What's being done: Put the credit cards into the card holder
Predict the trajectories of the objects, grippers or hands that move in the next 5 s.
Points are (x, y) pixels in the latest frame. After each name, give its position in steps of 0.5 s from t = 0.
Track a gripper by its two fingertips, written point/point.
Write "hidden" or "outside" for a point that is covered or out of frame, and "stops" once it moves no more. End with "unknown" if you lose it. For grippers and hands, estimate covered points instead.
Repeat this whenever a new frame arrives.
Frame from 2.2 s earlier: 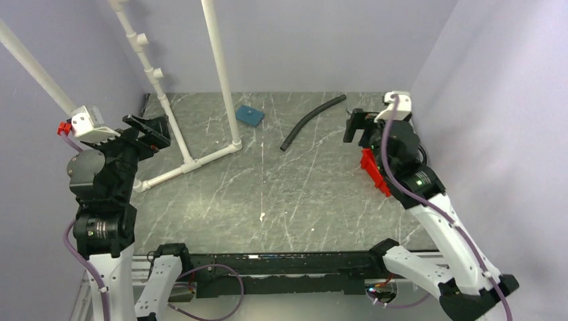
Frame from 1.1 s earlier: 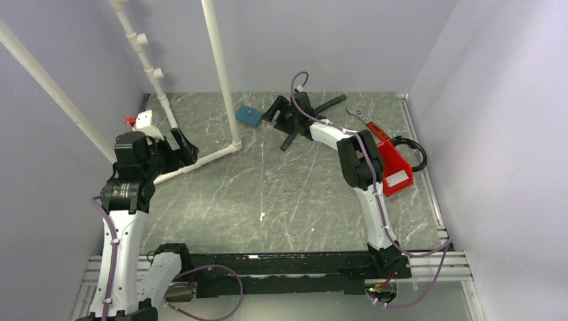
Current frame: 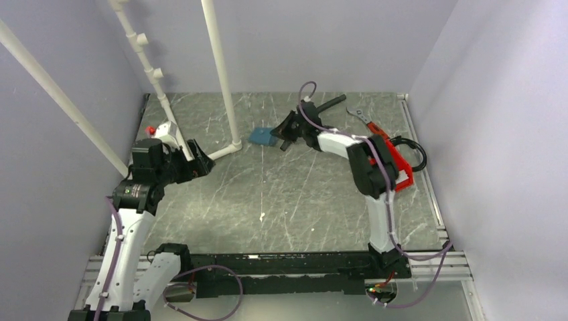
blue card holder: (264, 137) (264, 183) (258, 203) (256, 205) (254, 204) (253, 203) (254, 202) (255, 201) (255, 201) (255, 201) (248, 207)
robot's left gripper: (191, 169)/(214, 162) (233, 197)/(244, 181) (234, 217)/(244, 196) (243, 221)/(248, 205) (245, 210)/(248, 204) stops
robot's right gripper: (272, 133)/(272, 133) (277, 181)/(277, 181) (268, 208)/(273, 208) (270, 205)/(272, 204) (262, 210)/(269, 200) (252, 203)/(256, 192) (262, 185)/(262, 185) (268, 179)/(279, 175) (250, 198)/(255, 194) (260, 188)/(267, 188) (257, 197)/(262, 196)

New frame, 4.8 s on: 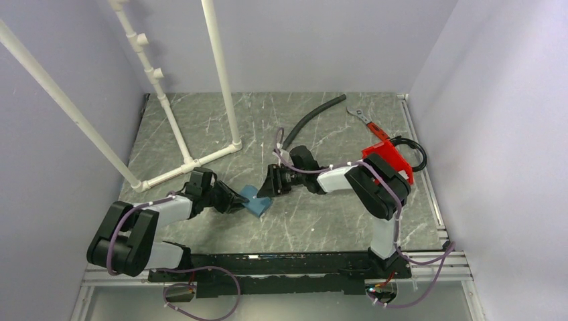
blue card holder: (255, 201) (237, 215) (236, 216) (247, 210) (255, 203) (259, 206) stops
robot's left gripper: (245, 205)/(247, 201) (228, 219)/(241, 200) (228, 220)/(238, 207) (242, 202)/(244, 200) (248, 196)/(248, 196) (251, 198)/(251, 198) (243, 212)/(243, 212) (245, 211)/(245, 211) (246, 211)/(246, 211) (236, 213)/(247, 202) (234, 201)/(248, 193)
robot's right gripper: (257, 196)/(263, 195) (244, 211)/(245, 210) (241, 211)/(241, 211) (245, 207)/(249, 203) (267, 194)/(274, 191) (272, 197)/(290, 188) (272, 196)/(289, 187) (276, 199)/(288, 195) (280, 196)/(280, 195) stops

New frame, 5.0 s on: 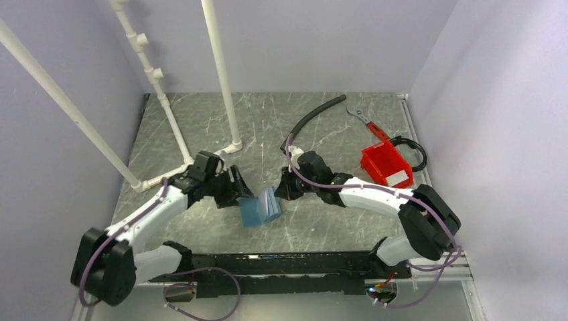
robot's left gripper: (239, 203)/(253, 195) (257, 207)/(273, 203) (254, 205)/(272, 200) (240, 209)/(257, 204) (250, 204)/(258, 202) (248, 214)/(255, 212) (246, 219)/(252, 217) (241, 218)/(251, 215) (246, 199)/(260, 195) (259, 199)/(267, 197) (261, 201)/(270, 198)
robot's right gripper: (276, 193)/(276, 193) (276, 193)/(276, 193) (276, 192)/(276, 192) (277, 194)/(281, 192) (270, 196)/(279, 191) (277, 196)/(291, 190) (288, 199)/(289, 199) (281, 192)/(281, 192) stops

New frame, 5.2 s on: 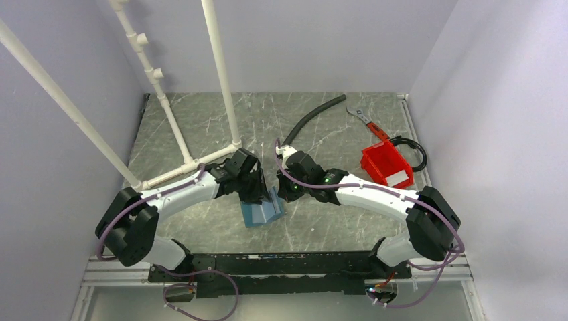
blue card holder: (263, 208) (264, 208) (264, 208) (265, 209) (267, 209) (272, 208) (277, 206) (280, 204) (281, 203) (282, 203) (286, 201)
robot's left gripper: (262, 202)/(270, 200) (261, 204)/(271, 201) (256, 211)/(266, 209) (249, 208)/(266, 204) (254, 204)/(270, 200) (245, 210)/(261, 203) (251, 215)/(259, 210) (261, 213)/(261, 213) (263, 208)/(263, 208) (266, 196)/(266, 196) (255, 209)/(263, 204)
robot's right gripper: (279, 194)/(279, 194) (279, 194)/(279, 194) (280, 193)/(280, 193) (279, 193)/(279, 193) (278, 191)/(278, 191) (297, 198)/(297, 198) (302, 201)/(302, 201) (299, 198)/(302, 198) (280, 191)/(301, 180) (273, 199)/(294, 189) (294, 200)/(296, 200)

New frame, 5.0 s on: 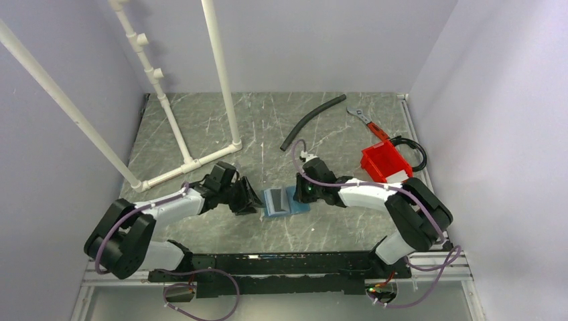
robot's left gripper: (256, 210)/(263, 205) (267, 210)/(269, 208) (276, 190)/(279, 188) (273, 196)/(277, 192) (277, 194)/(280, 192) (285, 193)/(286, 193) (279, 199)/(279, 199) (260, 207)/(262, 206) (257, 184)/(265, 182) (265, 193)/(273, 190) (263, 187)/(278, 184)
robot's right gripper: (294, 199)/(296, 198) (288, 193)/(289, 193) (284, 193)/(285, 193) (286, 199)/(297, 197) (281, 201)/(298, 196) (282, 198)/(300, 192) (288, 198)/(307, 194) (287, 202)/(298, 197) (274, 204)/(277, 203) (273, 206)/(277, 205) (316, 161)/(331, 162)

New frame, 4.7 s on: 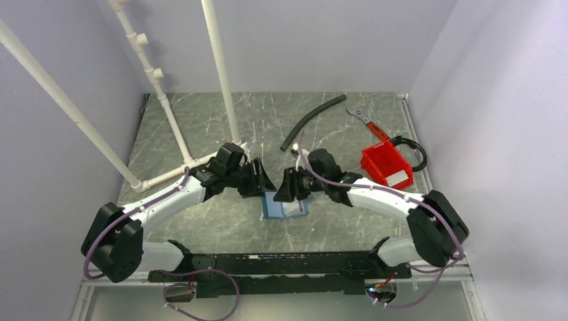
robot's left gripper: (264, 193)/(275, 189) (266, 180)/(280, 179) stops
robot's right gripper: (274, 198)/(282, 196) (357, 146)/(377, 155) (394, 162)/(414, 179) (391, 168)/(411, 183) (390, 176)/(407, 189) (392, 173)/(408, 186) (389, 176)/(407, 189) (393, 177)/(404, 185) (395, 179)/(402, 184) (398, 179)/(401, 182) (402, 178)/(402, 178)

